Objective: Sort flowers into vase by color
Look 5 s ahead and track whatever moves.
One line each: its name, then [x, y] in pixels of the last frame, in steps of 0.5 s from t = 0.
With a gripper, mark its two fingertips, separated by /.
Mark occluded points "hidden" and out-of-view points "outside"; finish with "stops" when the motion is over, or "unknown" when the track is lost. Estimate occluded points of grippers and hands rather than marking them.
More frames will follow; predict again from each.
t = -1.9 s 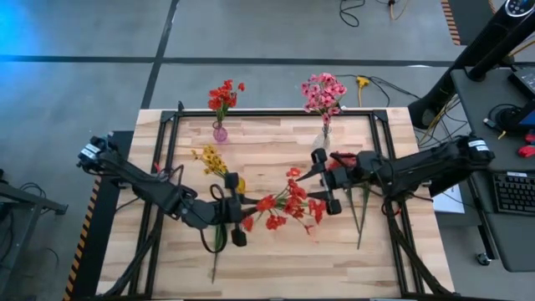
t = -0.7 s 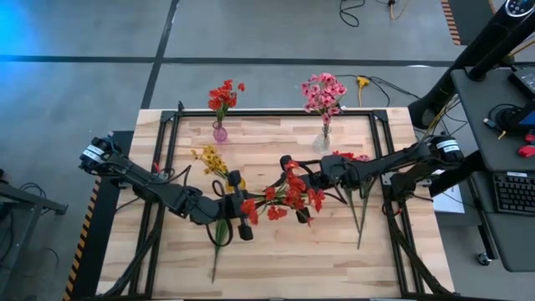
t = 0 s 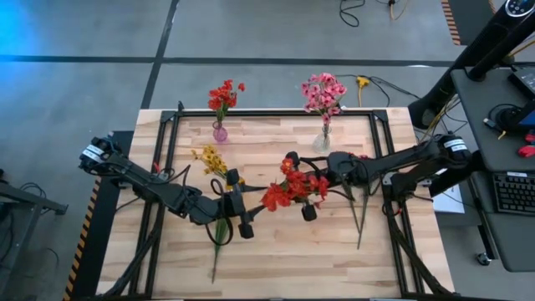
red flower bunch: [293, 186] [276, 189] [275, 187] [275, 186] [275, 183] [268, 175] [240, 153] [222, 122] [205, 92] [197, 93] [194, 94]
robot's left gripper: [268, 189]/[271, 201] [275, 183]/[278, 196] [275, 182]/[278, 192] [277, 175]/[280, 188] [280, 181]/[281, 182] [275, 178]/[275, 178] [242, 154]/[242, 154] [212, 115]/[212, 115] [208, 100]/[208, 100] [209, 110]/[209, 110] [207, 109]/[207, 109]
robot's right gripper: [270, 197]/[269, 193] [270, 192]/[269, 189] [268, 189]/[268, 187] [267, 187]/[267, 187] [267, 187]/[267, 186] [274, 190]/[272, 177] [291, 172]/[291, 157] [287, 155]/[287, 141] [287, 154]/[286, 141] [289, 155]/[287, 143] [288, 151]/[287, 139]

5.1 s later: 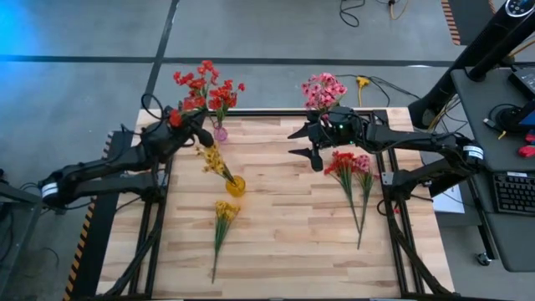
red flower bunch: [194, 94] [198, 91] [202, 89] [204, 86] [202, 88] [200, 93] [203, 95] [205, 96] [206, 100] [206, 103] [206, 107]

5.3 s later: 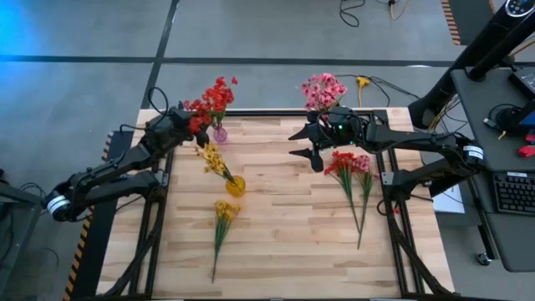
robot's left gripper: [205, 112]/[212, 117] [200, 114]/[208, 121] [191, 119]/[201, 128] [176, 119]/[187, 128] [164, 112]/[175, 121] [178, 118]/[184, 128] [179, 117]/[183, 127] [179, 117]/[183, 127] [180, 118]/[184, 129] [188, 131]/[189, 141] [206, 141]/[203, 151]
robot's right gripper: [289, 152]/[288, 140] [289, 152]/[288, 140] [289, 152]/[288, 140] [289, 151]/[288, 140] [294, 158]/[295, 149] [313, 184]/[317, 177] [345, 197]/[353, 190] [361, 195]/[371, 191] [358, 195]/[369, 192] [336, 193]/[345, 189] [318, 195]/[324, 188]

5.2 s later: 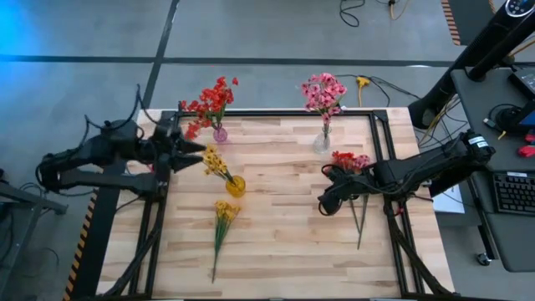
yellow flower bunch: [222, 227] [222, 227] [222, 227] [222, 227] [222, 227] [223, 227] [233, 229] [248, 232] [262, 236] [279, 248] [288, 259]
robot's left gripper: [205, 148]/[203, 158] [192, 161]/[200, 169] [186, 198]/[194, 209] [199, 234]/[211, 240] [211, 244]/[223, 250] [212, 244]/[220, 248] [212, 251]/[213, 252] [222, 256]/[223, 257] [244, 237]/[244, 238] [261, 243]/[261, 244] [274, 248]/[274, 249]
robot's right gripper: [319, 198]/[325, 192] [320, 204]/[325, 196] [323, 208]/[326, 199] [324, 208]/[327, 199] [324, 209]/[327, 200] [324, 209]/[327, 200] [325, 209]/[327, 200] [325, 209]/[327, 200] [316, 216]/[315, 205] [303, 226]/[299, 212] [301, 233]/[296, 219]

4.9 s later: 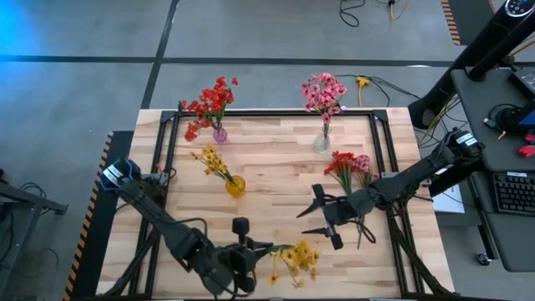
yellow flower bunch: [292, 258] [277, 242] [276, 234] [279, 224] [282, 216] [284, 214] [285, 211] [278, 181] [267, 165] [253, 165] [243, 166]
robot's left gripper: [272, 247]/[272, 248] [273, 236]/[273, 237] [275, 230]/[276, 231] [283, 217]/[283, 218] [283, 216]/[284, 216] [283, 211]/[283, 213] [281, 209]/[282, 216] [246, 216]/[248, 230] [213, 187]/[218, 199] [204, 172]/[210, 183] [196, 161]/[203, 171]
robot's right gripper: [301, 232]/[296, 218] [301, 233]/[296, 219] [297, 227]/[292, 208] [290, 225]/[285, 204] [283, 223]/[279, 204] [277, 222]/[274, 208] [276, 215]/[276, 212] [268, 186]/[268, 185] [260, 168]/[260, 167] [240, 173]/[240, 172] [236, 169]/[236, 169]

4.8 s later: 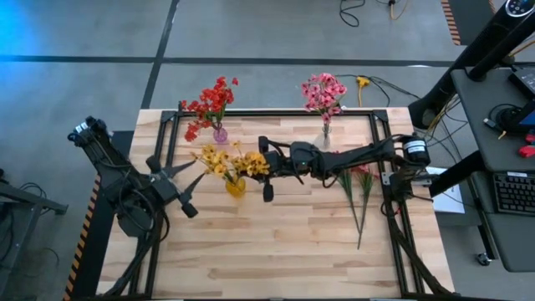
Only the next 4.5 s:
robot's right gripper: [236, 171]/[236, 170] [234, 172]/[234, 171] [234, 171]/[234, 170] [234, 171]/[234, 171] [234, 172]/[234, 169] [230, 176]/[231, 167] [234, 181]/[235, 166] [242, 180]/[242, 163] [258, 176]/[258, 159] [302, 179]/[307, 167]

